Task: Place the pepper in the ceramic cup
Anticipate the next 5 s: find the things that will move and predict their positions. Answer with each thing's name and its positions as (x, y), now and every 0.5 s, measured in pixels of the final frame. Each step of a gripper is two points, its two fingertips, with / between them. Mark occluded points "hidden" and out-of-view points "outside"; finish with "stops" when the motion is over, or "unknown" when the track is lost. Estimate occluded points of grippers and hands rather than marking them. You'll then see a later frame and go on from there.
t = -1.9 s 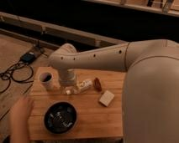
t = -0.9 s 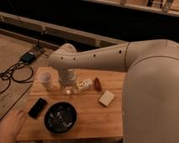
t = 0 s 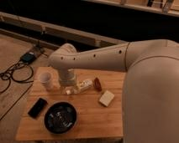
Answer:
robot's right gripper: (63, 93)/(80, 92) (63, 93)/(80, 92) (69, 90)/(86, 88) (85, 86)/(101, 84) (92, 82)/(107, 80) (91, 81)/(105, 78) (93, 82)/(106, 80) (92, 85)/(105, 83) (91, 87)/(104, 85) (91, 88)/(103, 87) (91, 88)/(103, 87)

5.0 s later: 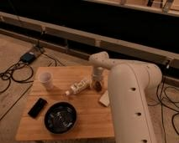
red pepper: (97, 85) (97, 85) (97, 85) (97, 85) (98, 85) (98, 83) (90, 79) (80, 75) hidden hidden (54, 70)
robot's right gripper: (91, 88)/(103, 87) (91, 88)/(103, 87) (91, 89)/(103, 87) (91, 89)/(103, 87) (94, 88)/(102, 87) (97, 86)/(98, 86) (91, 82)/(92, 82) (84, 80)/(84, 80) (75, 78)/(76, 78) (68, 76)/(68, 75) (56, 74)/(57, 73)

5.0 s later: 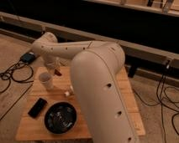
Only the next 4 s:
red pepper: (54, 70) (50, 71) (46, 72) (43, 73) (43, 74) (45, 75) (47, 77) (48, 77) (48, 78)
robot's right gripper: (56, 74)/(57, 73) (50, 74)/(51, 73) (47, 76)/(48, 75) (43, 76)/(43, 75) (42, 77)/(45, 74) (41, 81)/(49, 71) (40, 83)/(49, 71) stops

